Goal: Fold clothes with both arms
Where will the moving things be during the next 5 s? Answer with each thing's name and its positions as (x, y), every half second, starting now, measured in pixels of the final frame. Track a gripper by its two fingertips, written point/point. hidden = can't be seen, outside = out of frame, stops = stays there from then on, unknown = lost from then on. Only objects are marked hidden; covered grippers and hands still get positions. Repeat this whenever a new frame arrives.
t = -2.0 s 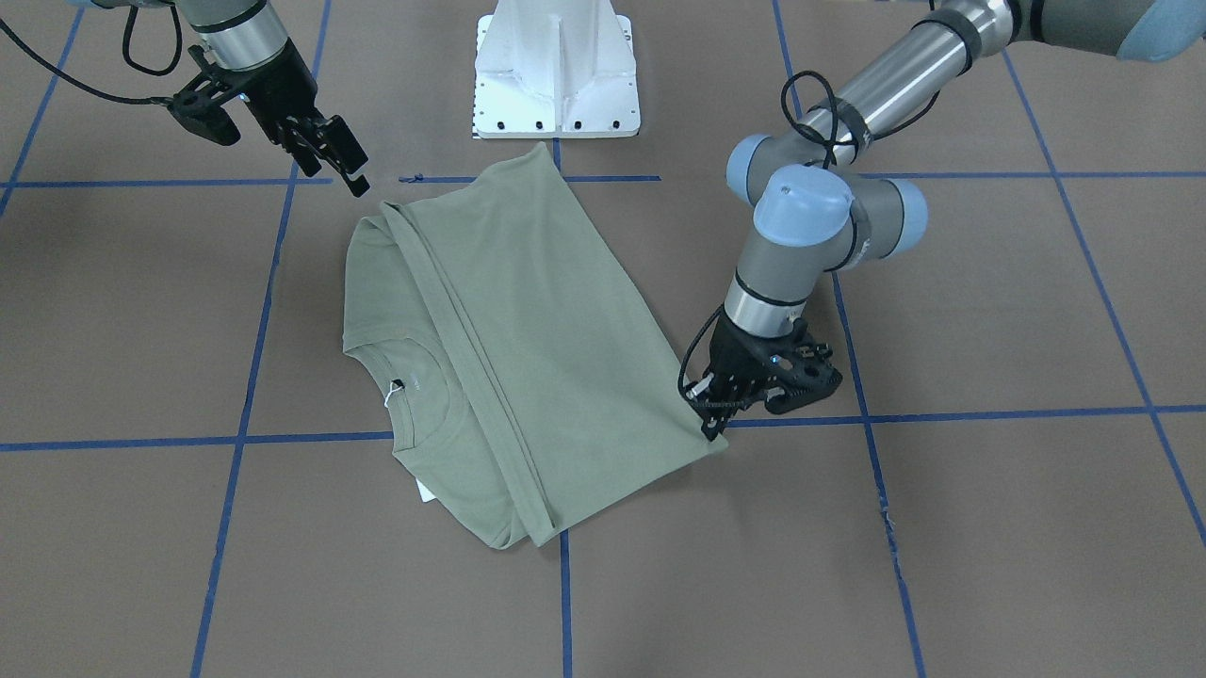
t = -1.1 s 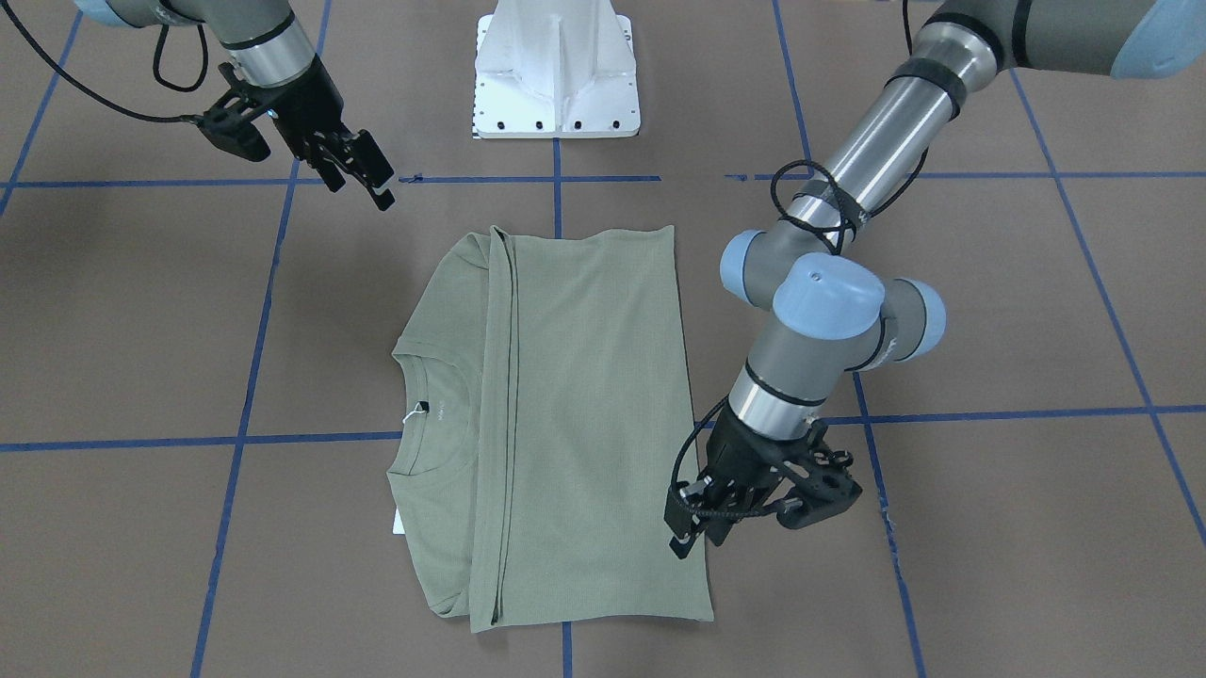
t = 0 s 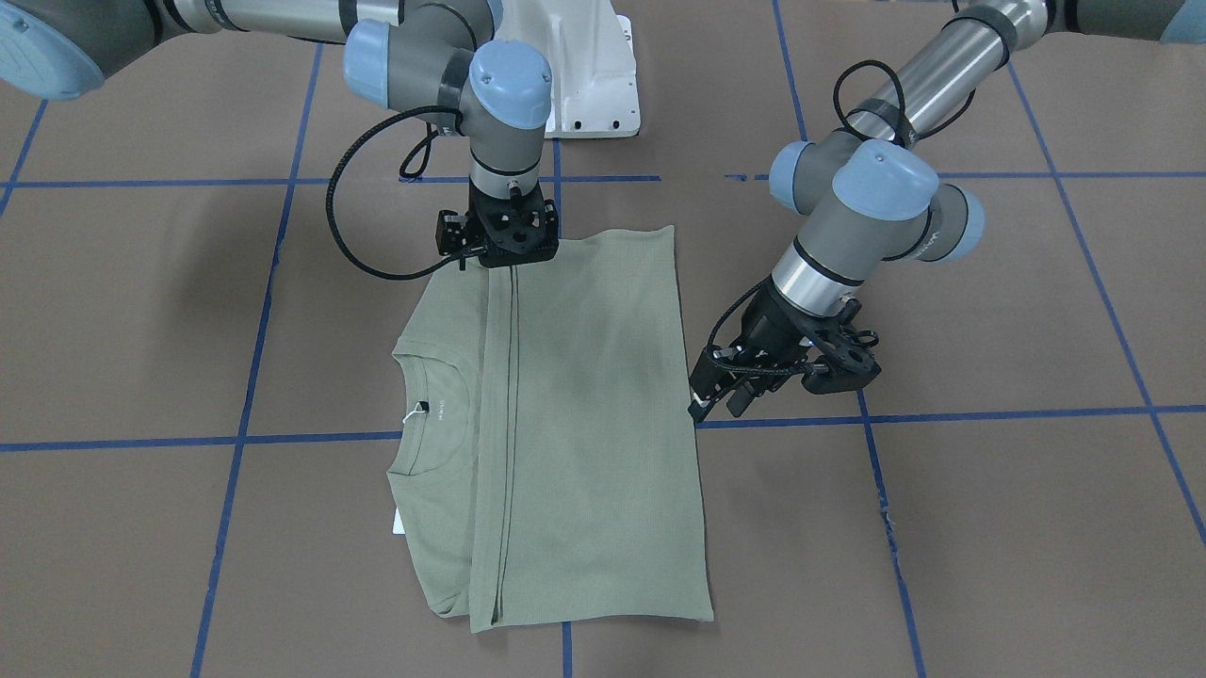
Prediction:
robot's left gripper: (730, 414)/(694, 418) (736, 414)/(701, 418) (736, 413)/(701, 418) (734, 412)/(699, 416) (733, 410)/(697, 414) (747, 401)/(712, 404) (751, 399)/(716, 402) (752, 397)/(717, 401) (753, 394)/(719, 397) stops
robot's right gripper: (527, 258)/(465, 266) (521, 253)/(462, 264) (469, 248)/(410, 260) (403, 217)/(340, 230) (456, 248)/(391, 259) (508, 289)/(450, 299) (494, 302)/(469, 307) (474, 306)/(473, 306) (443, 285)/(441, 285) (452, 287)/(407, 293) (462, 302)/(393, 298)

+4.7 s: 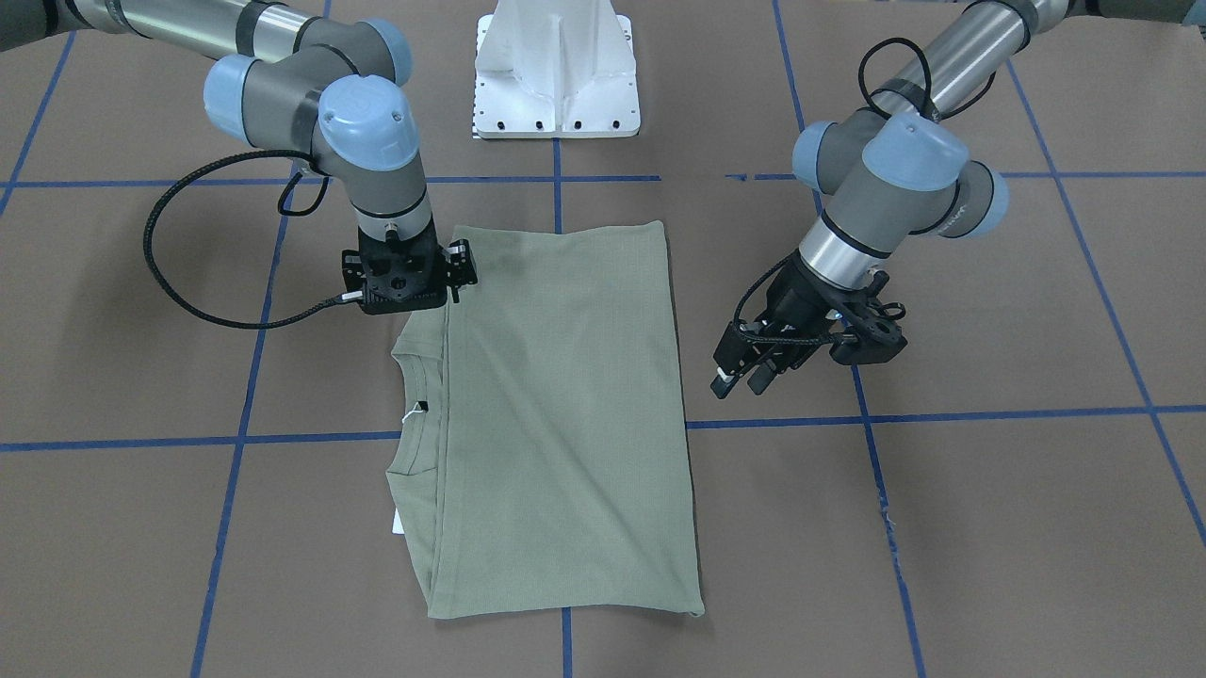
robot's left gripper: (751, 392)/(717, 395) (746, 388)/(712, 390) (747, 387)/(712, 389) (747, 387)/(712, 389) (747, 388)/(712, 389) (750, 386)/(716, 388) (730, 361)/(698, 364) (680, 266)/(653, 271) (669, 246)/(643, 252) (674, 244)/(649, 251) (664, 237)/(646, 242)
robot's right gripper: (453, 298)/(390, 304) (472, 293)/(408, 279) (493, 269)/(448, 242) (481, 262)/(445, 235) (471, 261)/(448, 244) (457, 263)/(455, 262) (459, 252)/(457, 251) (456, 245)/(454, 244) stops

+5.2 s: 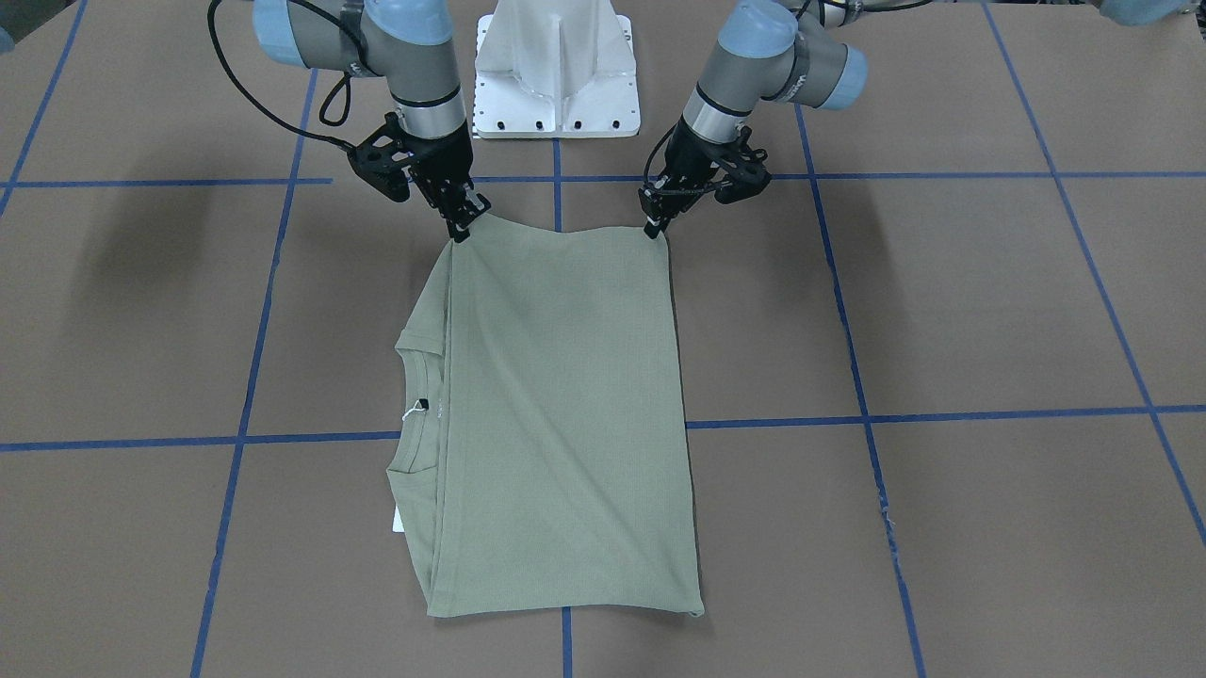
olive green T-shirt: (550, 422) (550, 417) (552, 362) (554, 301) (555, 318) (557, 344) (558, 369) (557, 375) stops
robot's left gripper: (654, 236)/(647, 238) (645, 223)/(644, 223) (648, 161)/(647, 161) (636, 100)/(635, 100) (640, 148)/(638, 148) (666, 272)/(664, 272) (670, 370)/(668, 371) (725, 499)/(709, 504) (767, 496)/(727, 502) (845, 418)/(803, 410) (997, 372)/(941, 355)
robot's right gripper: (462, 240)/(460, 239) (463, 238)/(461, 236) (478, 189)/(476, 187) (470, 132)/(468, 131) (460, 184)/(458, 183) (453, 287)/(451, 286) (455, 367)/(453, 365) (428, 469)/(404, 452) (363, 507)/(304, 477) (208, 473)/(141, 459) (7, 425)/outside

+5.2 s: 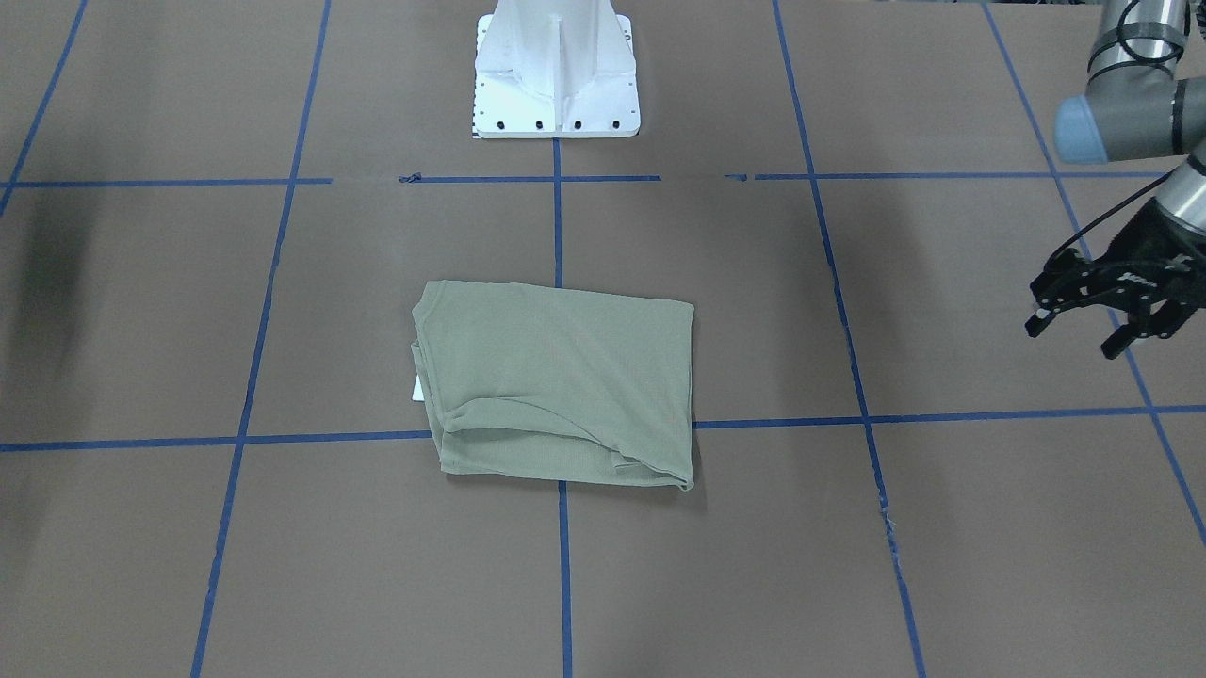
robot's left gripper: (1096, 356)/(1025, 335) (1190, 303)/(1117, 283) outside/(1140, 265) outside/(1188, 244) outside/(1204, 231) outside outside outside stops

